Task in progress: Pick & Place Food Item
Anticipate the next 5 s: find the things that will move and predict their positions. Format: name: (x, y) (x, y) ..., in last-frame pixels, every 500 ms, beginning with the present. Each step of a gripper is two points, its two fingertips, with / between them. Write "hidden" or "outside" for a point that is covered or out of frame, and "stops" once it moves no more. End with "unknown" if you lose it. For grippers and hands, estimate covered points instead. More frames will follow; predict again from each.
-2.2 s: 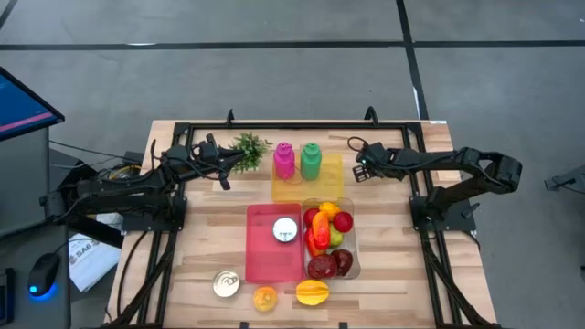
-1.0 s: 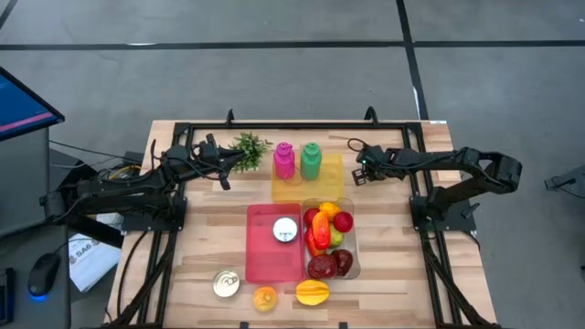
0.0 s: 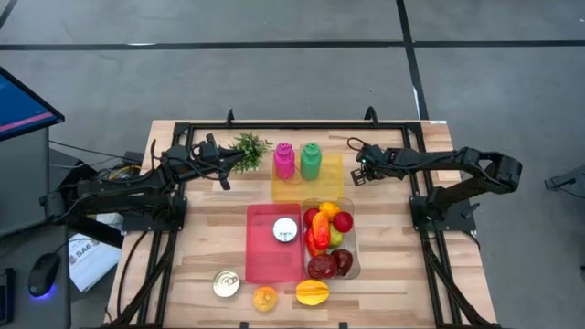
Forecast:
robot's right gripper: (368, 171)/(368, 171) (370, 167)/(370, 167) (371, 161)/(371, 161) (374, 161)/(374, 161) (372, 166)/(372, 166) (367, 174)/(367, 174) (365, 181)/(365, 181) (365, 182)/(365, 182) (365, 185)/(365, 185) (369, 179)/(369, 179) (368, 168)/(368, 168)

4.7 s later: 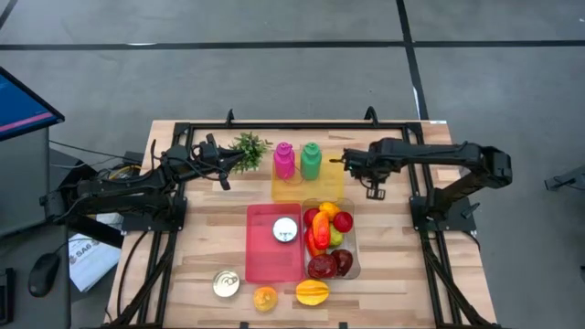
pink-labelled tin can: hidden hidden hidden hidden (364, 173) (366, 174) (356, 174) (347, 175) (322, 189) (290, 214) (272, 226)
robot's right gripper: (374, 175)/(374, 175) (367, 168)/(366, 164) (365, 177)/(358, 161) (363, 185)/(358, 170) (364, 182)/(362, 177) (371, 179)/(369, 173) (373, 174)/(375, 168) (344, 180)/(347, 174) (317, 193)/(320, 188) (285, 217)/(288, 212) (265, 233)/(268, 229)

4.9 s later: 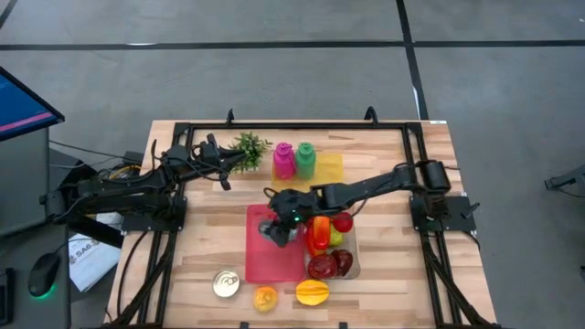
pink-labelled tin can: (271, 227) (277, 226) (281, 225) (285, 228) (276, 240) (272, 249) (268, 259) (264, 266) stops
robot's right gripper: (266, 231)/(268, 226) (272, 231)/(276, 225) (274, 232)/(281, 222) (286, 224)/(290, 218) (280, 232)/(281, 229) (281, 226)/(281, 226) (290, 210)/(290, 210) (293, 209)/(293, 209) (293, 205)/(293, 205) (291, 209)/(291, 209) (305, 205)/(305, 205)

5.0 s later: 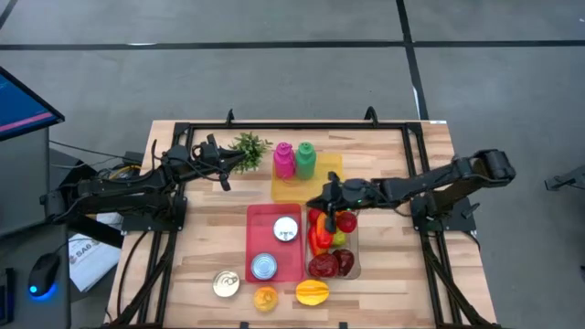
robot's left gripper: (246, 153)/(247, 155) (246, 153)/(247, 155) (246, 153)/(247, 155) (252, 176)/(252, 177) (248, 203)/(248, 203) (246, 216)/(246, 216) (236, 242)/(236, 242) (222, 270)/(222, 270) stops
robot's right gripper: (305, 205)/(305, 205) (328, 196)/(328, 196) (336, 182)/(336, 182) stops

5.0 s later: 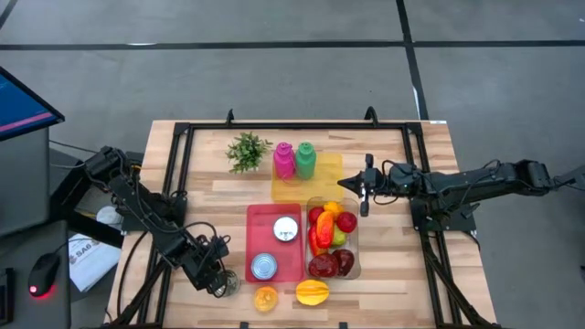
blue can with gold lid: (227, 283) (224, 274) (221, 266) (219, 264) (217, 263) (216, 263) (216, 265) (215, 262) (211, 259) (204, 258) (186, 270)
robot's left gripper: (220, 271)/(220, 271) (218, 263)/(218, 263) (215, 256)/(215, 256) (213, 244)/(213, 244) (217, 245)/(217, 245) (229, 258)/(230, 258) (213, 263)/(213, 263) (210, 261)/(212, 263) (207, 252)/(222, 260) stops

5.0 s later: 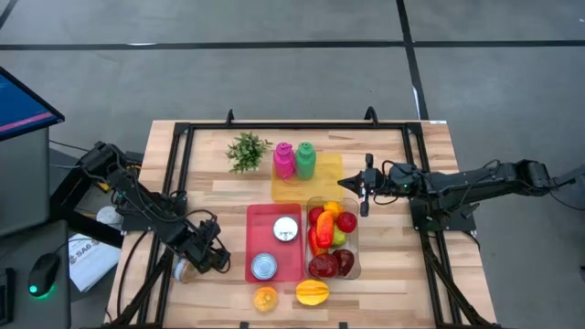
blue can with gold lid: (186, 270) (185, 270) (185, 269) (187, 268) (188, 267) (188, 266) (189, 265) (203, 253) (232, 229) (260, 211) (277, 218)
robot's left gripper: (208, 251)/(223, 260) (209, 251)/(221, 260) (185, 253)/(197, 261) (182, 253)/(196, 265) (187, 262)/(201, 274) (183, 263)/(195, 274) (189, 263)/(195, 269) (203, 259)/(209, 264) (240, 222)/(244, 225) (267, 205)/(270, 208) (285, 210)/(288, 213)

